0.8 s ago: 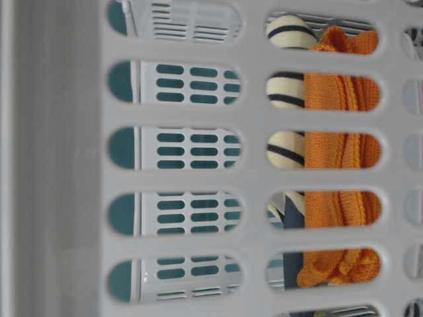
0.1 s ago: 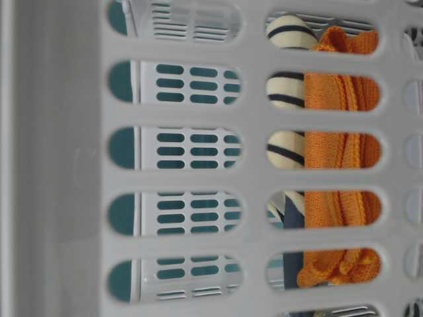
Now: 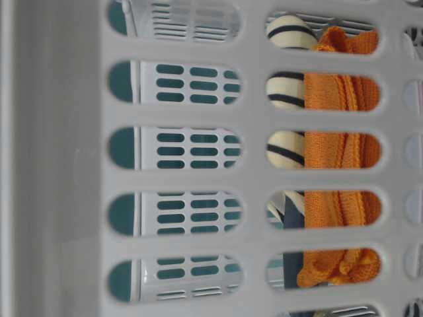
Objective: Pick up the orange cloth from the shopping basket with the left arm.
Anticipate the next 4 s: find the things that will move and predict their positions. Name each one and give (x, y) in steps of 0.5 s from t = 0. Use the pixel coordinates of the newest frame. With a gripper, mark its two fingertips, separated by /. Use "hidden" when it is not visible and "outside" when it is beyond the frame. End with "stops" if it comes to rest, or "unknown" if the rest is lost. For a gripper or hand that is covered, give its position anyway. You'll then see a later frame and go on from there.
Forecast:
orange knitted cloth: (342, 160) (342, 160) (342, 160) (344, 162) (329, 166) (123, 129) hidden hidden hidden
robot gripper: outside (228, 173)/(228, 182) (318, 140)/(322, 155) (379, 145)/(380, 157) (359, 141)/(361, 155) (129, 111)/(129, 120) outside outside outside

